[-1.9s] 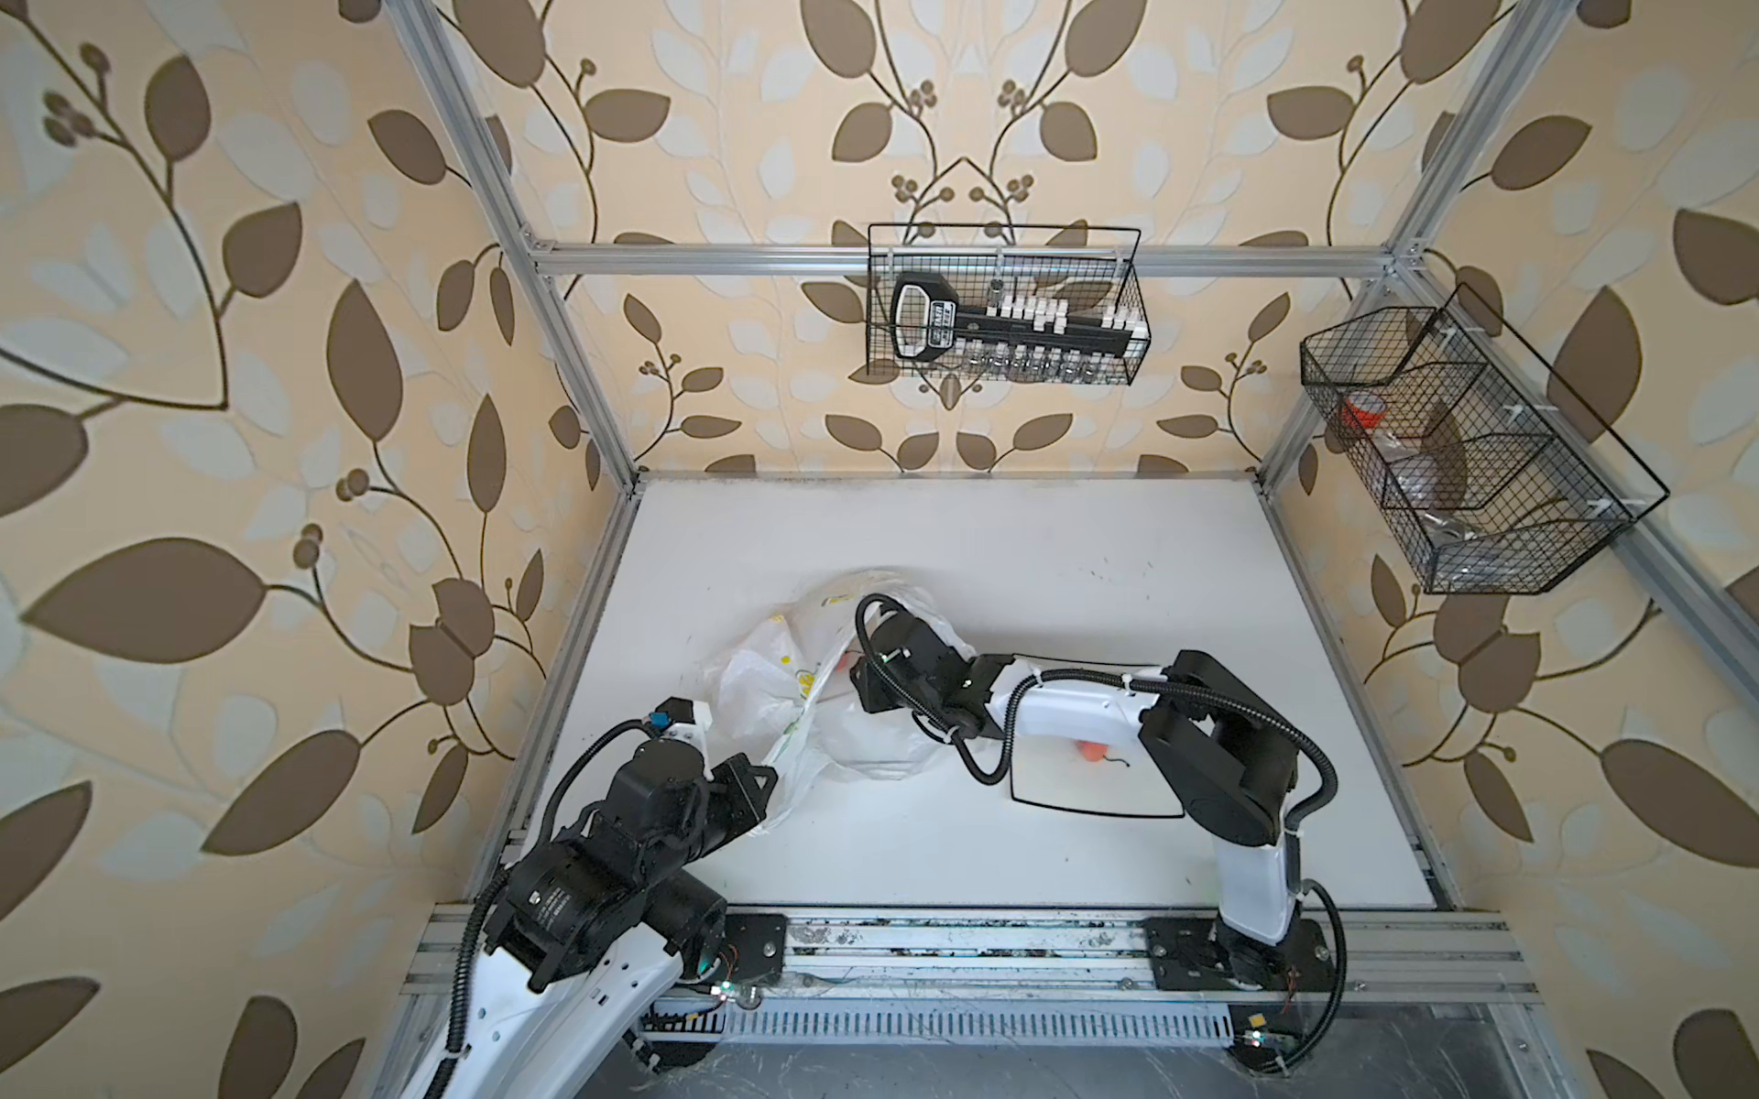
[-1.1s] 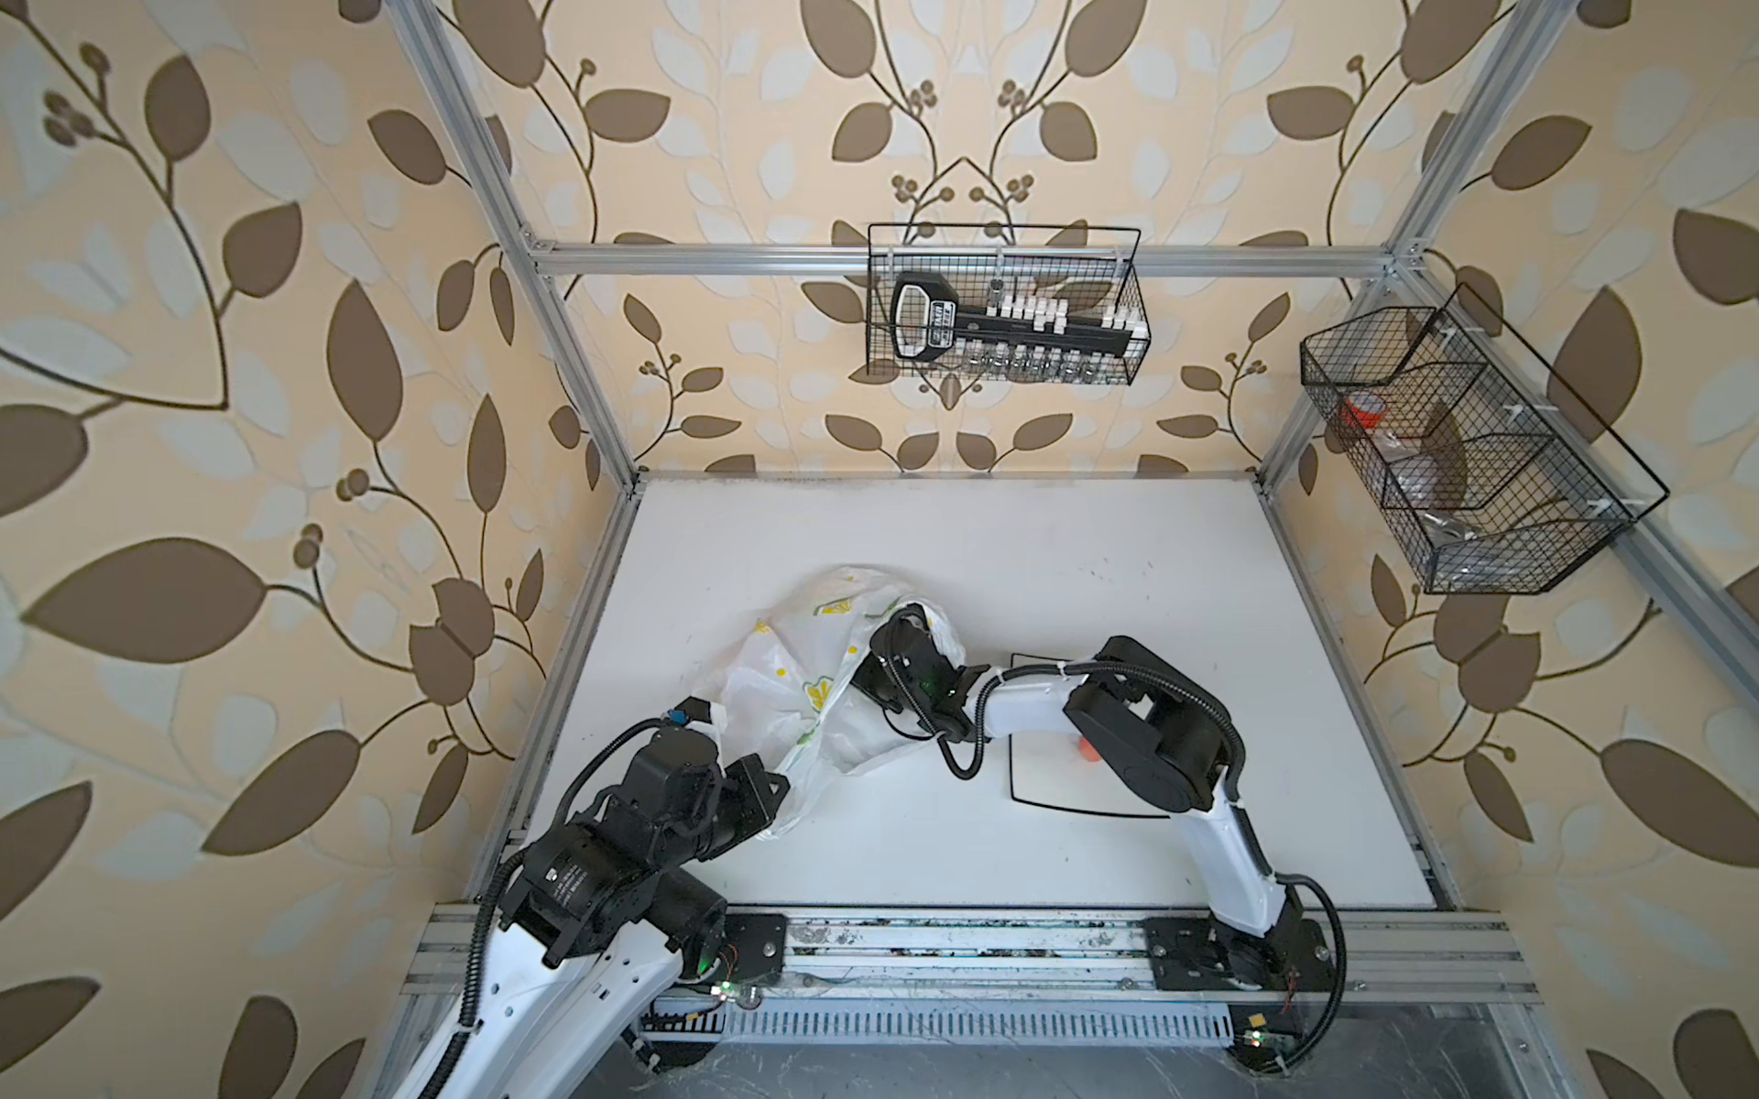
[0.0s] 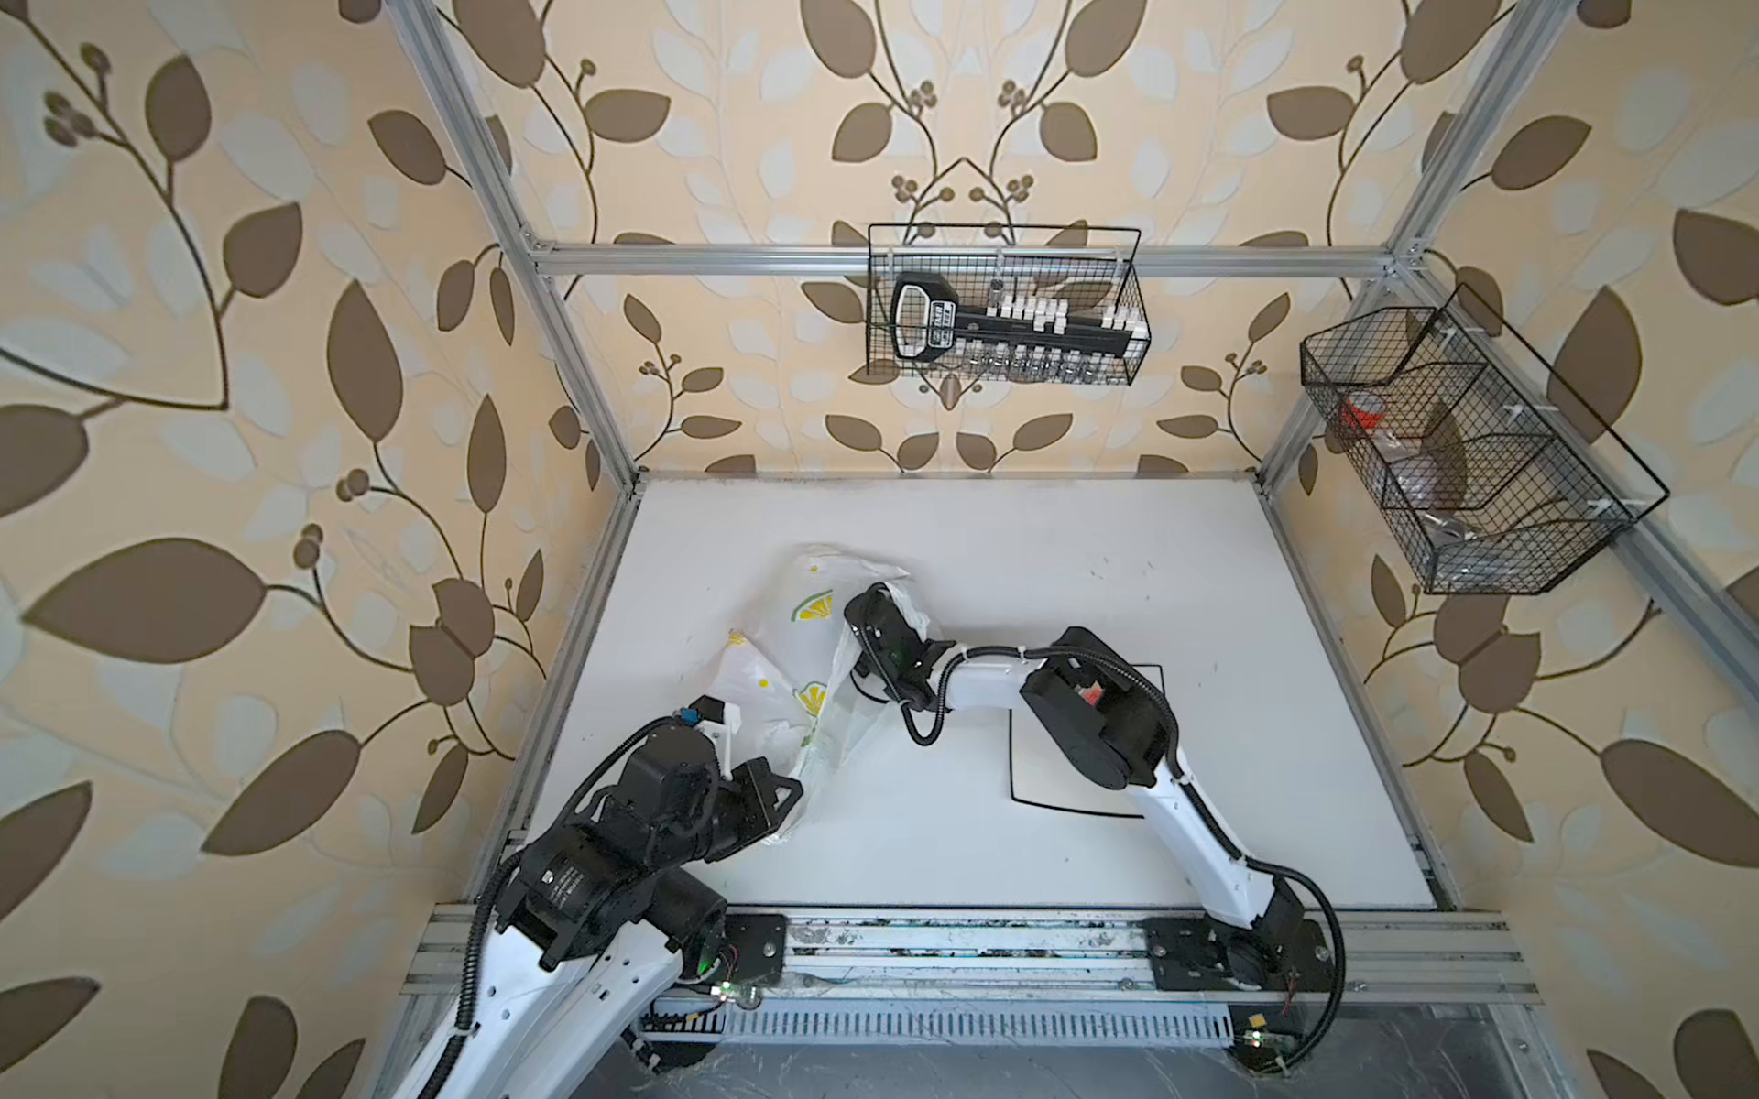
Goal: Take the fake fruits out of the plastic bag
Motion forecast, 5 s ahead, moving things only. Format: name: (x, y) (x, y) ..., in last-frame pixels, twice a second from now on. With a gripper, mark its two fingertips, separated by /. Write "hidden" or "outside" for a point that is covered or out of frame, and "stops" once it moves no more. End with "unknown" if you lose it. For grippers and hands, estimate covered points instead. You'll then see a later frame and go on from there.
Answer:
white plastic bag: (811, 676) (810, 677) (809, 678) (815, 678) (835, 674) (860, 669) (881, 675) (888, 682) stops
small pink cherry-like fruit: hidden hidden hidden hidden hidden (863, 678) (865, 675) (871, 680) (901, 673) (1064, 657) (1128, 707)
robot's left gripper: (798, 790)/(800, 788) (796, 792)/(799, 790) (794, 792)/(796, 791) (789, 793)/(791, 792) (781, 776)/(783, 775) (792, 743)/(794, 742) stops
robot's right gripper: (825, 615)/(831, 622) (822, 608)/(828, 615) (808, 617)/(815, 626) (826, 625)/(826, 625) (848, 636)/(848, 636) (859, 650)/(860, 650) (858, 668)/(859, 667) (851, 666)/(852, 665) (862, 646)/(863, 645) (1057, 620)/(1057, 620) (1152, 699)/(1152, 699)

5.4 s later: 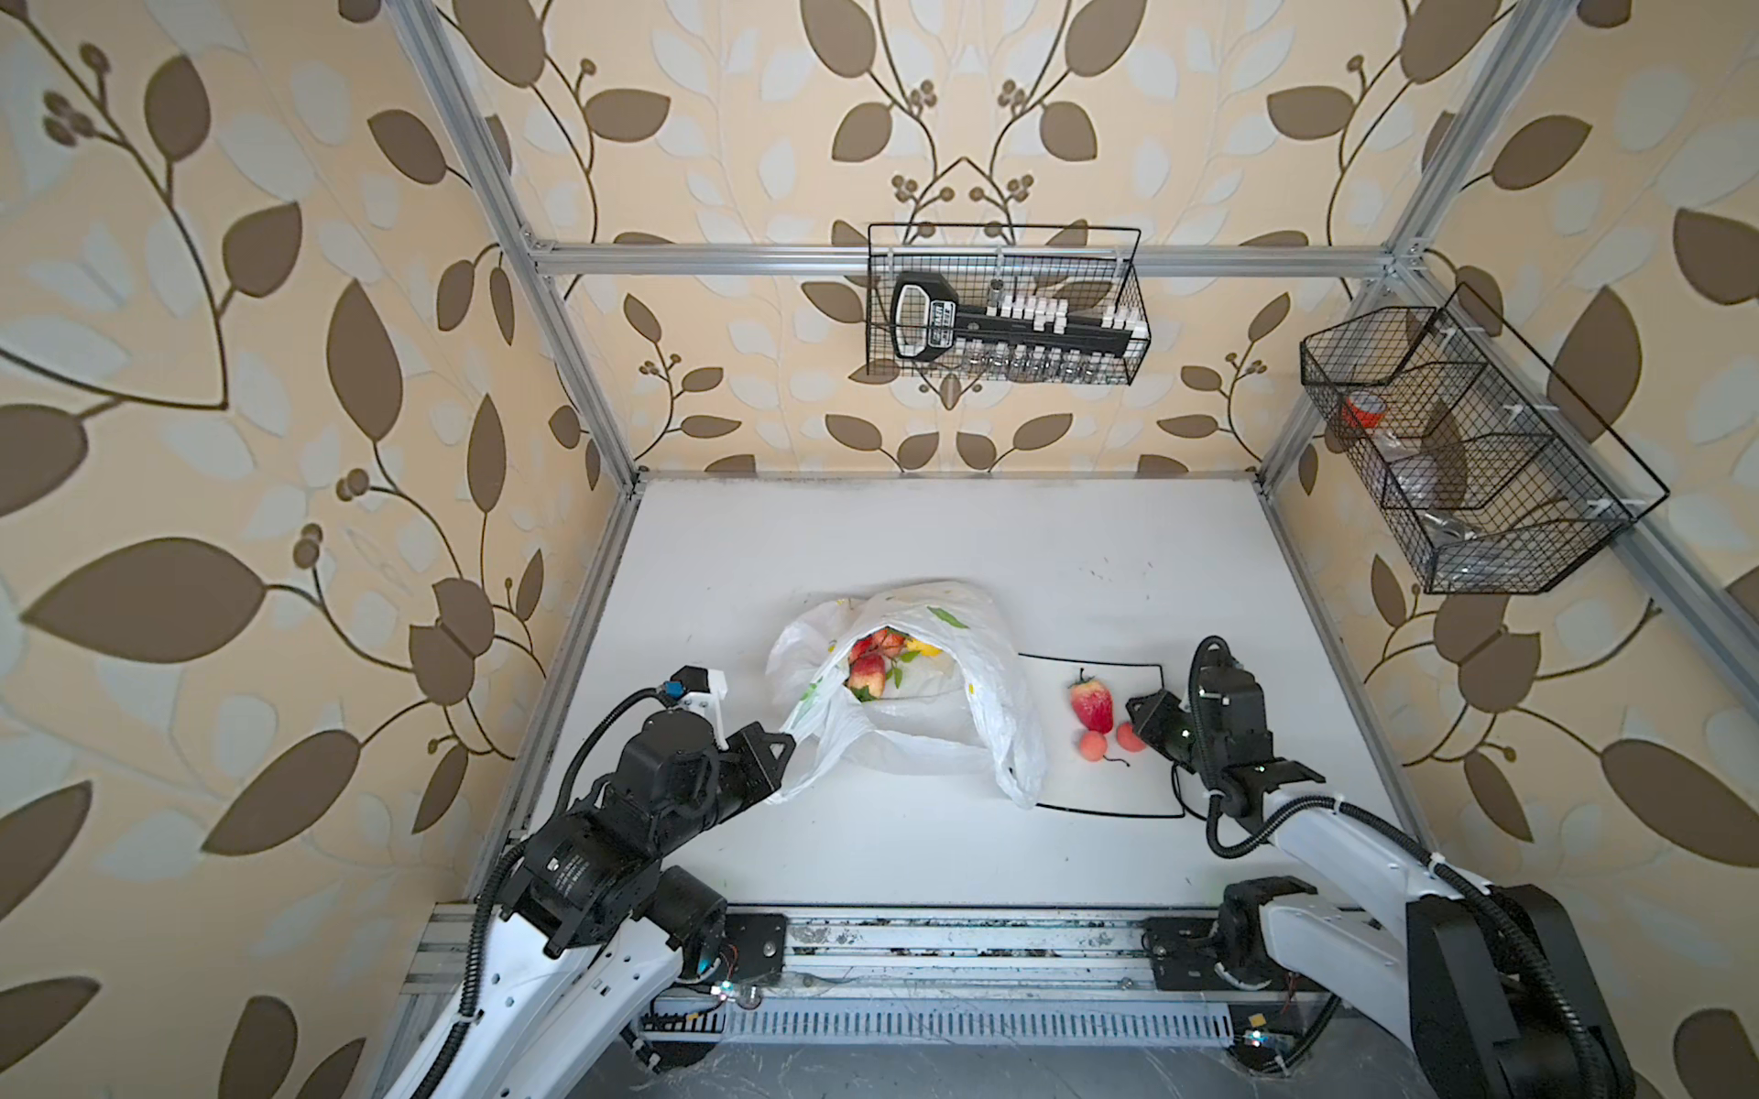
robot's right gripper: (1129, 705)/(1137, 711) (1141, 679)/(1166, 698) (1041, 651)/(1063, 649) (886, 752)/(900, 731) (870, 724)/(881, 715) (869, 770)/(876, 759) (878, 760)/(885, 748) (879, 719)/(891, 708) (879, 703)/(897, 692) (861, 673)/(894, 666) (838, 670)/(874, 666)

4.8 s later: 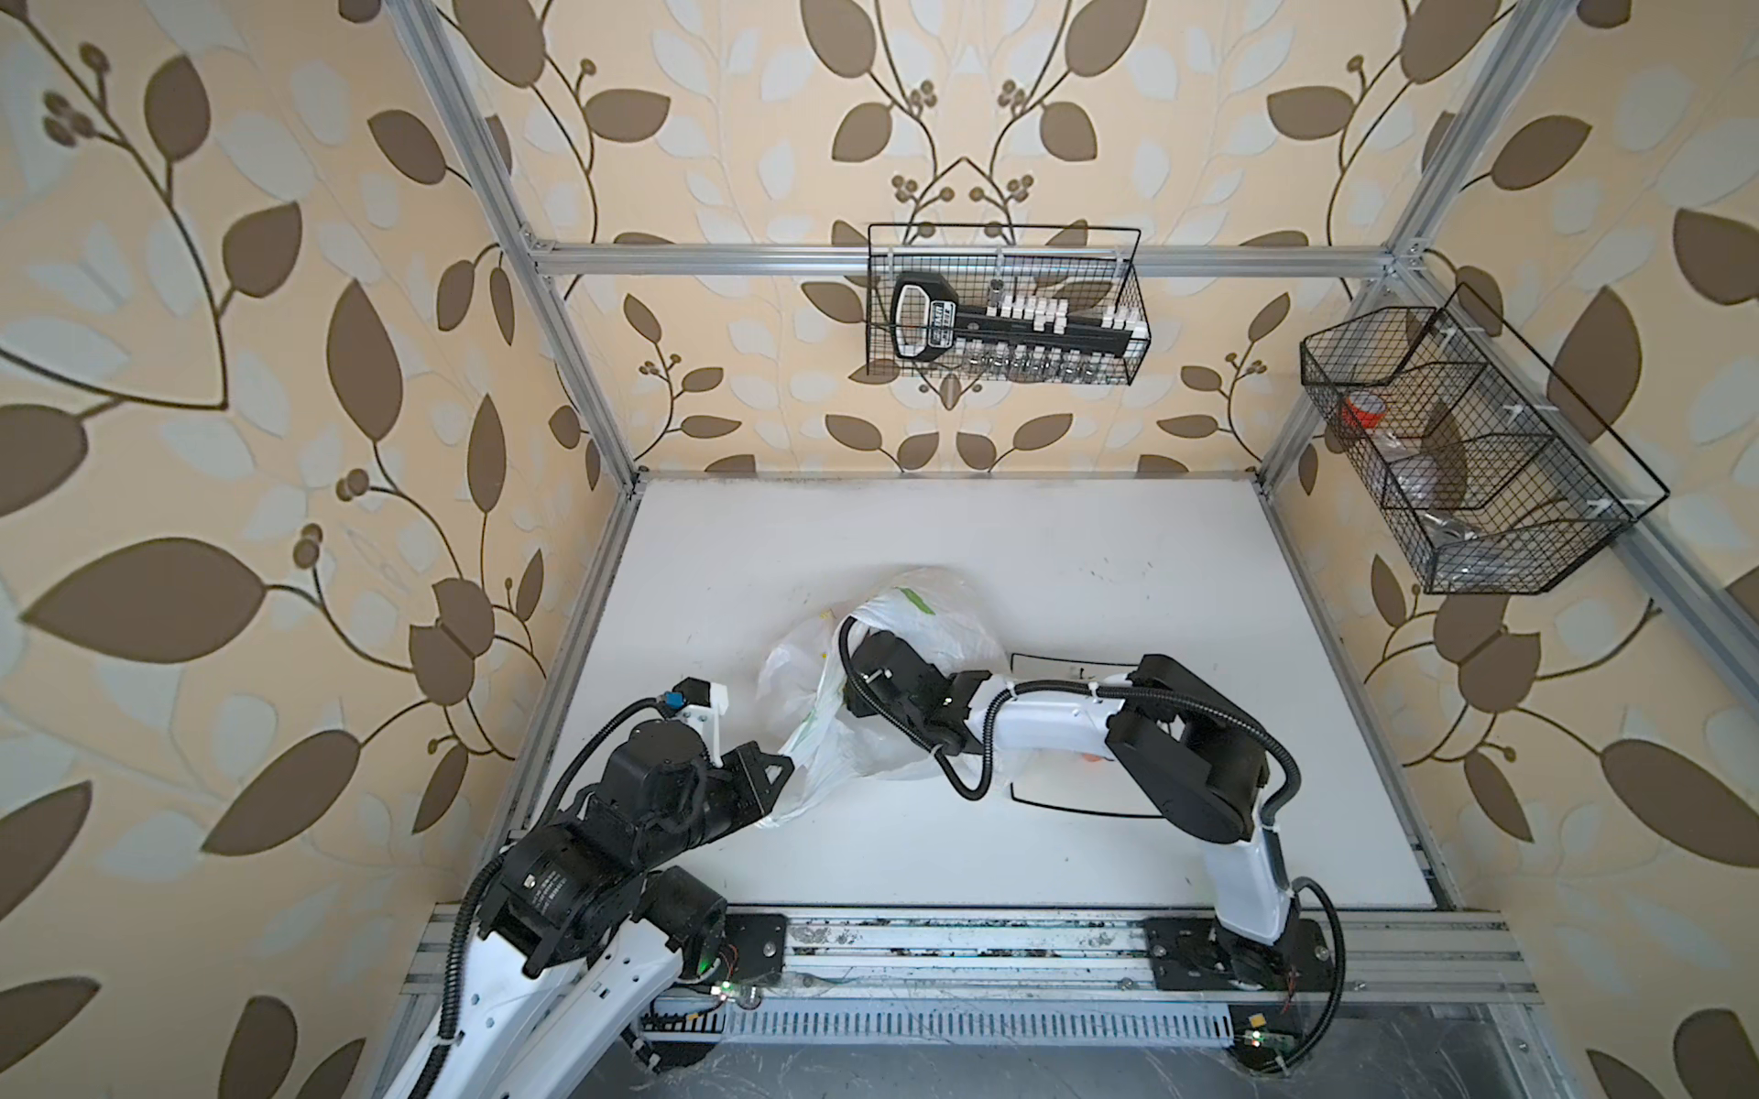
red strawberry with green top: hidden hidden hidden hidden (869, 657) (885, 678) (883, 693) (908, 697) (1007, 690) (1061, 720) (1061, 764)
robot's right gripper: (845, 669)/(881, 664) (831, 667)/(866, 664) (826, 661)/(856, 658) (845, 667)/(872, 663) (856, 682)/(881, 672) (875, 696)/(898, 681) (883, 712)/(906, 696) (883, 716)/(902, 694) (1005, 688)/(1027, 674) (1051, 759)/(1077, 758) (1044, 768)/(1075, 769)

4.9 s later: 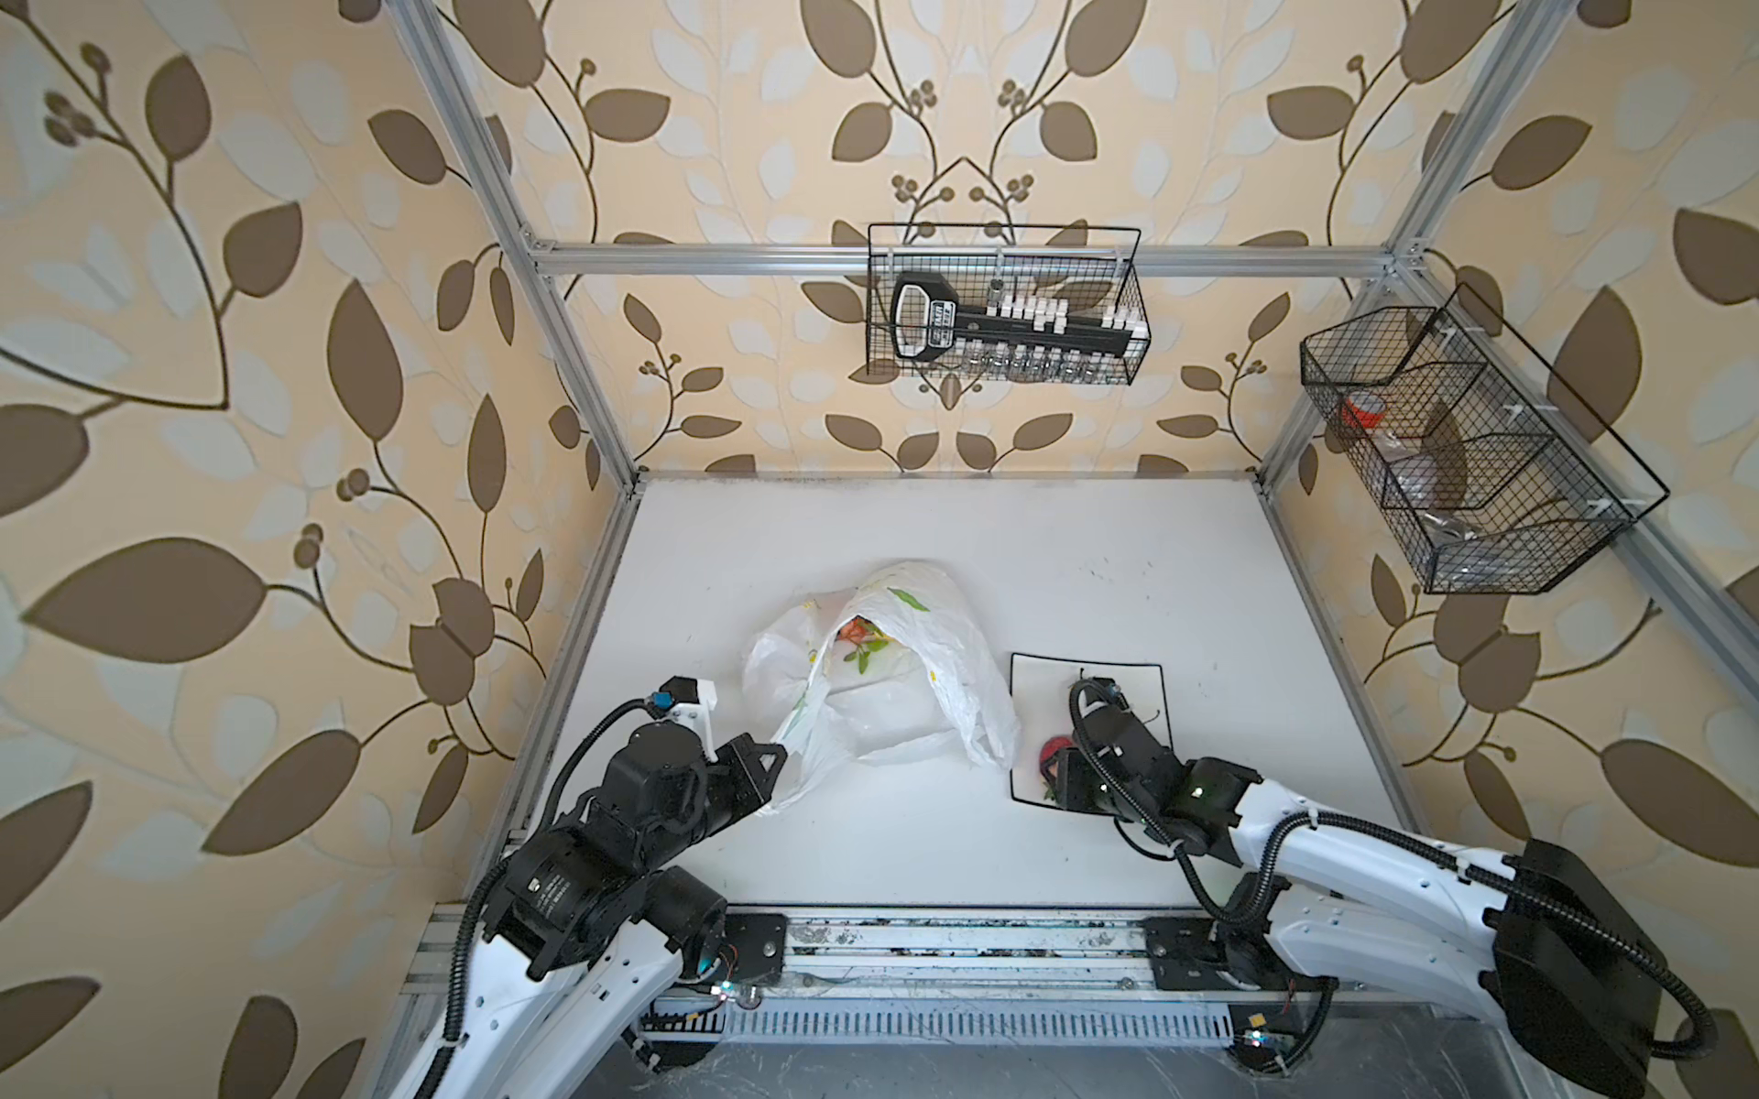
robot's right gripper: (1047, 769)/(1073, 770) (1051, 747)/(1093, 750) (938, 762)/(961, 739) (878, 710)/(895, 685) (898, 691)/(915, 670) (879, 682)/(908, 678) (843, 659)/(873, 672) (822, 639)/(852, 657) (833, 624)/(855, 639) (858, 630)/(858, 630) (859, 635)/(859, 635)

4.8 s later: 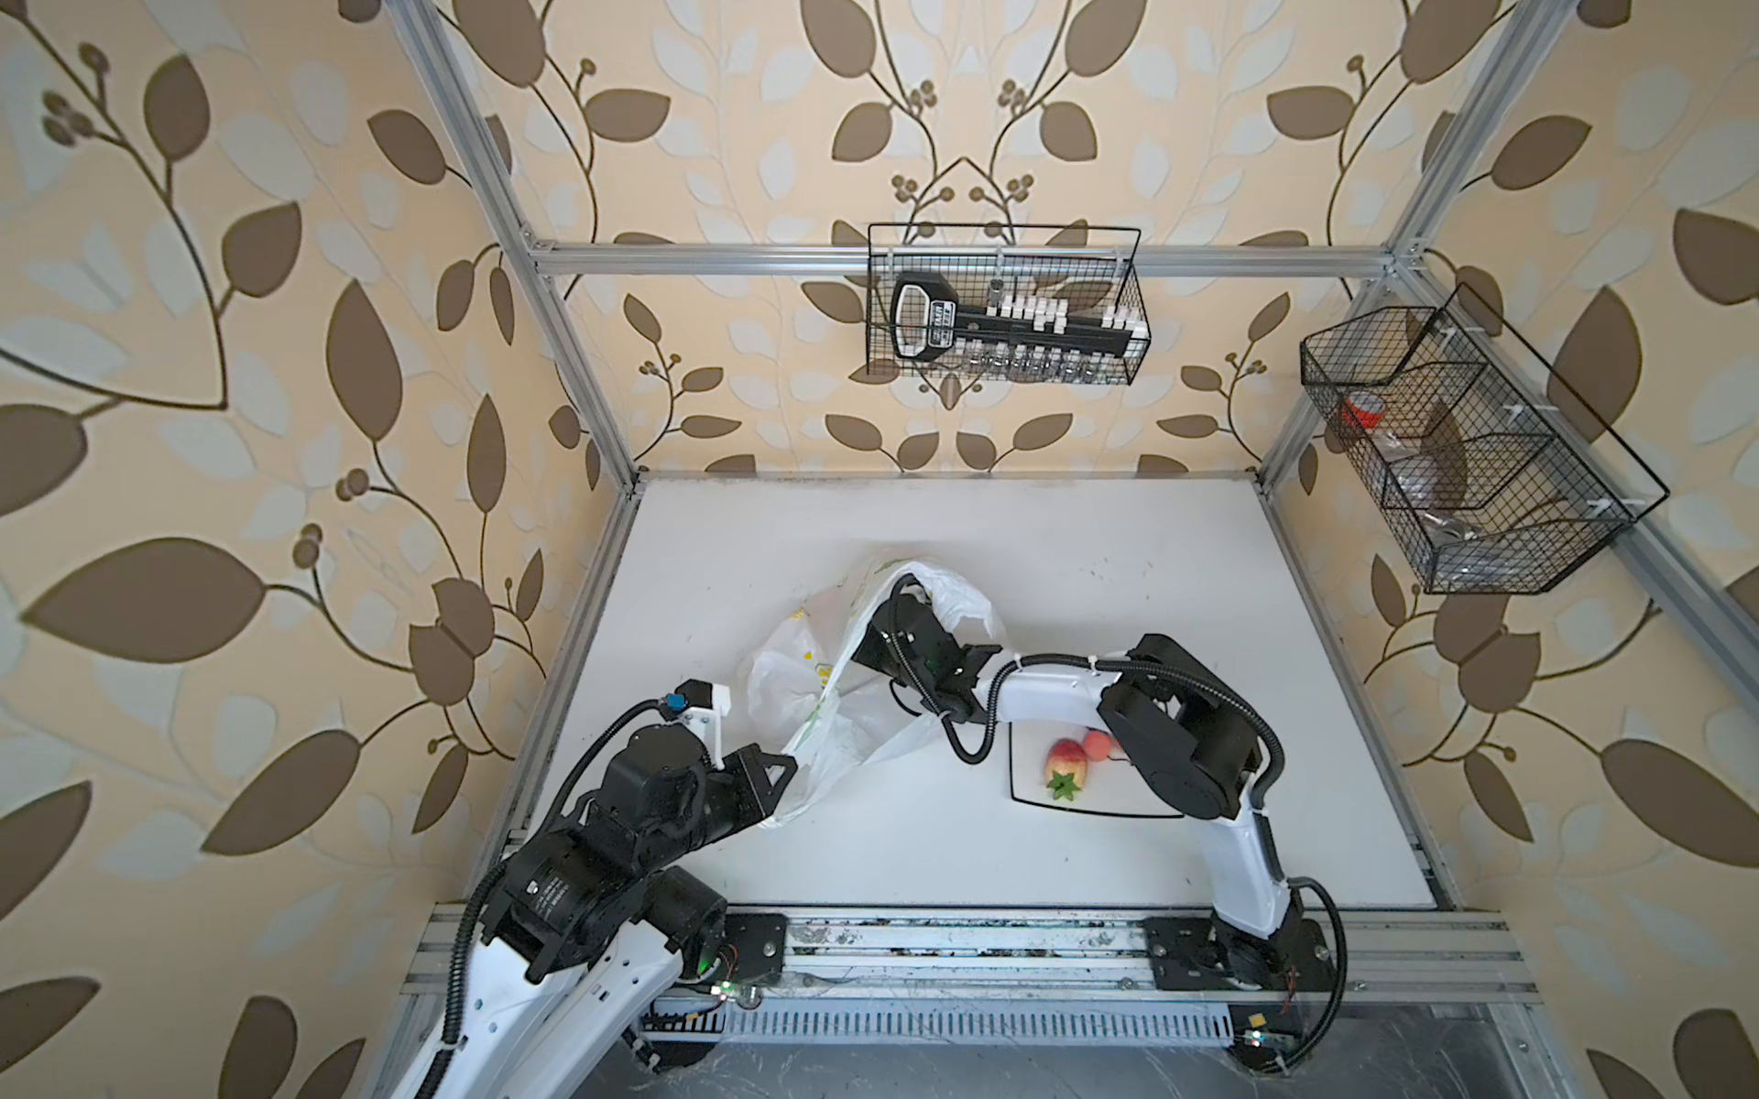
yellow lemon with leafy stem: hidden hidden hidden hidden (879, 662) (898, 662) (895, 706) (889, 730) (946, 636) (1044, 638) (1056, 673)
robot's left gripper: (792, 765)/(794, 764) (783, 758)/(785, 757) (790, 765)/(792, 764) (814, 769)/(816, 768) (789, 751)/(791, 749) (789, 747)/(791, 746) (772, 732)/(774, 731) (750, 710)/(752, 708) (737, 713)/(739, 711) (735, 717)/(738, 716) (751, 720)/(753, 718)
robot's right gripper: (858, 630)/(858, 630) (872, 657)/(872, 657) (872, 675)/(872, 675) (849, 654)/(849, 654) (882, 680)/(882, 680) (902, 688)/(902, 688) (911, 734)/(911, 734) (908, 760)/(908, 760) (969, 700)/(969, 700) (1055, 657)/(1055, 657) (1053, 708)/(1053, 708)

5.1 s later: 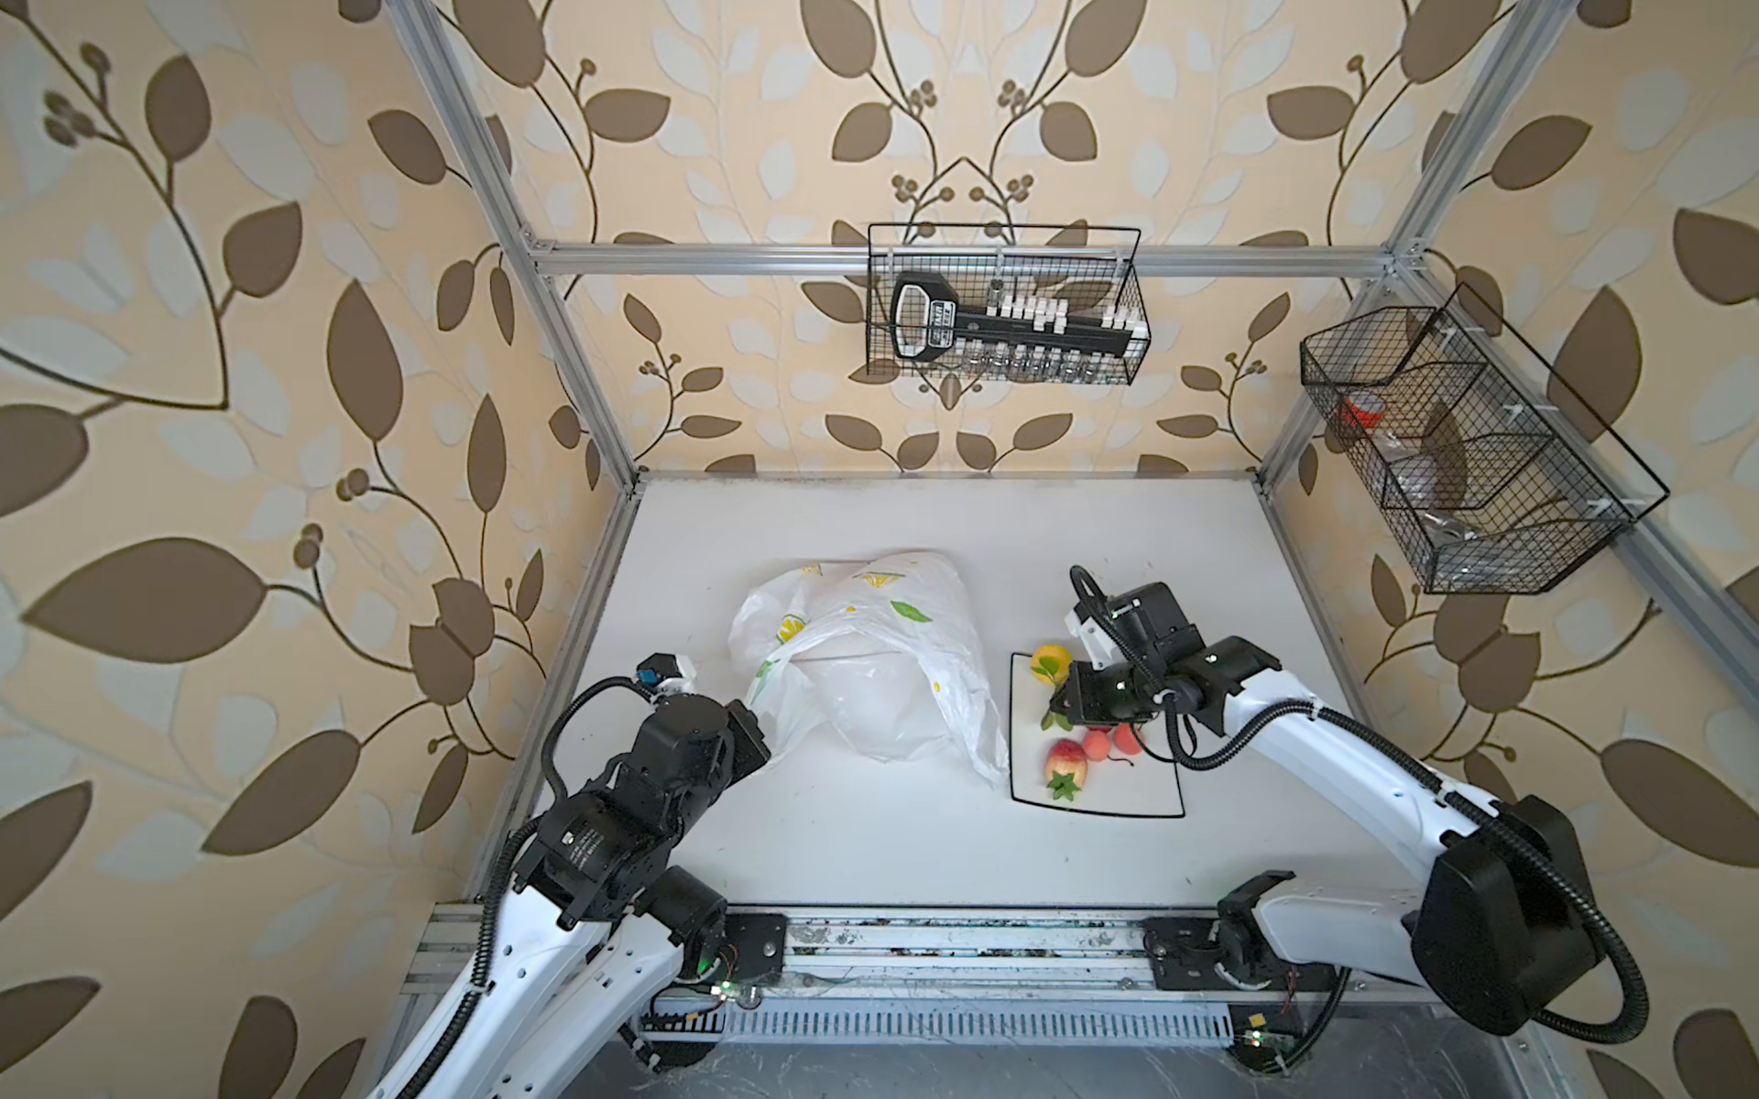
white plastic bag: (871, 659) (874, 657) (874, 659) (876, 660) (871, 666) (866, 670) (855, 680) stops
robot's left gripper: (751, 719)/(753, 717) (751, 719)/(754, 717) (753, 724)/(756, 723) (760, 728)/(762, 726) (753, 747)/(756, 746) (750, 751)/(753, 750) (744, 767)/(746, 765) (759, 775)/(761, 774) (725, 770)/(777, 743) (700, 694)/(770, 650) (715, 661)/(758, 613)
robot's right gripper: (1052, 707)/(1052, 707) (1038, 712)/(1045, 713) (1035, 703)/(1062, 704) (964, 717)/(978, 704) (872, 720)/(875, 716) (885, 701)/(885, 700) (895, 698)/(903, 685) (863, 690)/(882, 681) (819, 668)/(837, 673) stops

